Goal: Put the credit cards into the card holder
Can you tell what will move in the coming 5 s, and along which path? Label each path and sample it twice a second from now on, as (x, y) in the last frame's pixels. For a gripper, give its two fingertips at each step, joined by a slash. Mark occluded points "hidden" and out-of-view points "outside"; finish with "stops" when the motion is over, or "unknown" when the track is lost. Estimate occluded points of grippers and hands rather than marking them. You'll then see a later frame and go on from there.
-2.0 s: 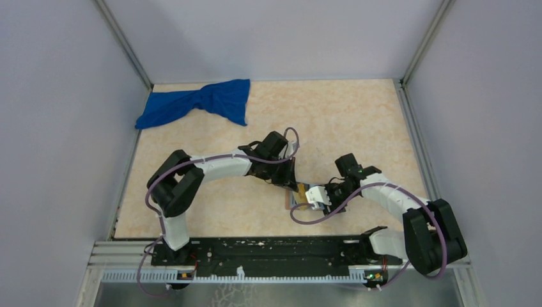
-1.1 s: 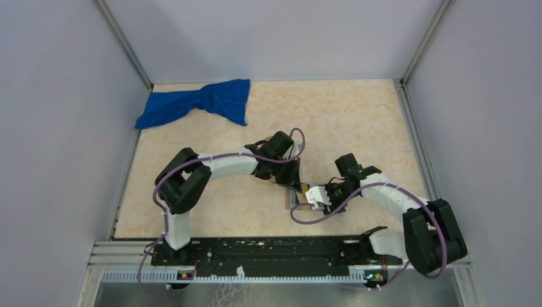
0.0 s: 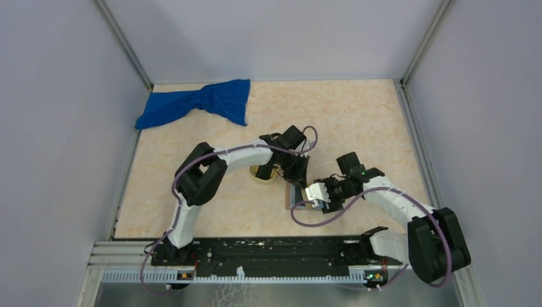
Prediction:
robot's right gripper: (322, 207)/(317, 192) (322, 208)/(317, 192) (323, 210)/(317, 193) (323, 210)/(317, 192) (323, 210)/(317, 192) (323, 210)/(317, 192) (323, 210)/(318, 193) (323, 210)/(318, 194) (323, 210)/(318, 194) (323, 210)/(318, 194) (311, 202)/(310, 194)

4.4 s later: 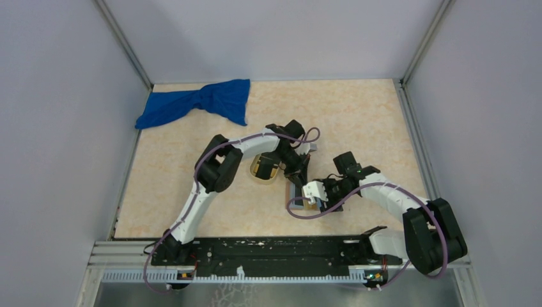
robot's left gripper: (306, 191)/(306, 191) (308, 191)/(308, 191) (308, 191)/(308, 191) (308, 191)/(308, 191) (308, 192)/(309, 191) (308, 191)/(310, 191) (308, 191)/(311, 190) (306, 188)/(309, 187) (294, 183)/(299, 186) (273, 196)/(288, 200) (283, 192)/(297, 191)
robot's right gripper: (323, 210)/(318, 194) (315, 208)/(312, 194) (297, 198)/(297, 197) (299, 197)/(299, 196) (302, 195)/(302, 195) (303, 195)/(303, 194) (310, 196)/(310, 195) (317, 198)/(317, 196) (330, 191)/(332, 178) (334, 198)/(337, 188) (326, 196)/(330, 188)

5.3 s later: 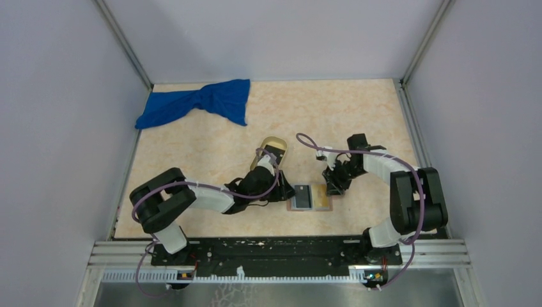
brown card holder: (310, 197) (317, 200) (323, 200) (324, 199) (324, 198) (324, 198) stops
robot's left gripper: (288, 194)/(297, 193) (301, 195)/(308, 196) (314, 194)/(320, 194) (318, 192)/(325, 193) (318, 192)/(324, 194) (319, 190)/(325, 192) stops
robot's right gripper: (326, 194)/(329, 188) (326, 194)/(329, 188) (326, 194)/(330, 187) (338, 179)/(344, 169) (336, 188)/(341, 176) (341, 185)/(346, 179) (344, 190)/(346, 188) (344, 190)/(345, 189) (343, 188)/(343, 188) (335, 187)/(335, 187) (333, 190)/(333, 190)

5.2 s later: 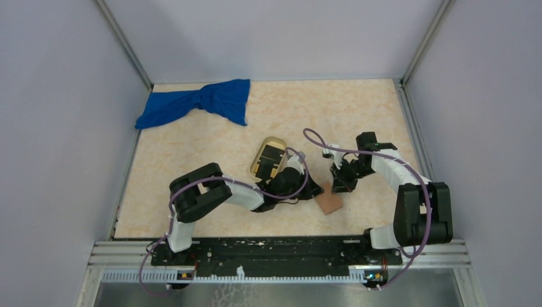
robot's left gripper: (323, 190)/(323, 190) (323, 191)/(323, 191) (323, 191)/(323, 191) (318, 190)/(323, 191) (319, 202)/(324, 203) (319, 201)/(324, 201) (312, 197)/(317, 199) (318, 186)/(321, 188) (323, 189)/(325, 191) stops
robot's right gripper: (331, 192)/(332, 192) (329, 194)/(329, 194) (330, 193)/(330, 193) (332, 191)/(332, 191) (331, 191)/(331, 191) (333, 186)/(334, 185) (340, 184)/(343, 180) (342, 185)/(344, 182) (338, 188)/(338, 188) (340, 203)/(340, 203) (340, 203)/(340, 203)

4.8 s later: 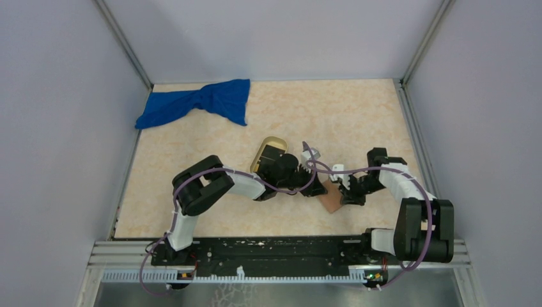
robot's right gripper: (341, 203)/(341, 203) (338, 196)/(338, 195) (344, 182)/(347, 178) (344, 184)/(346, 182) (345, 184)/(346, 182) (346, 183)/(346, 182) (346, 183)/(346, 183) (345, 182)/(345, 182) (338, 186)/(338, 186) (337, 191)/(337, 191) (336, 192)/(336, 192)

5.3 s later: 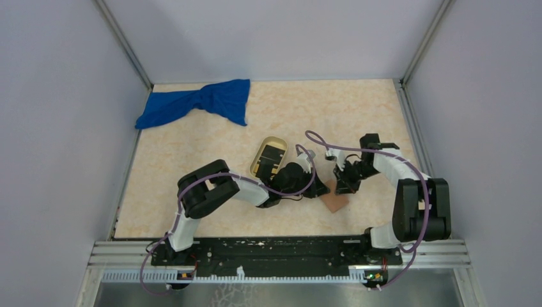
robot's right gripper: (335, 193)/(335, 193) (335, 194)/(335, 194) (335, 194)/(335, 194) (335, 192)/(335, 192) (335, 192)/(335, 192) (335, 193)/(335, 192) (334, 189)/(336, 185) (337, 185)/(341, 179) (340, 186)/(342, 183) (343, 185)/(343, 184) (344, 184)/(344, 184)

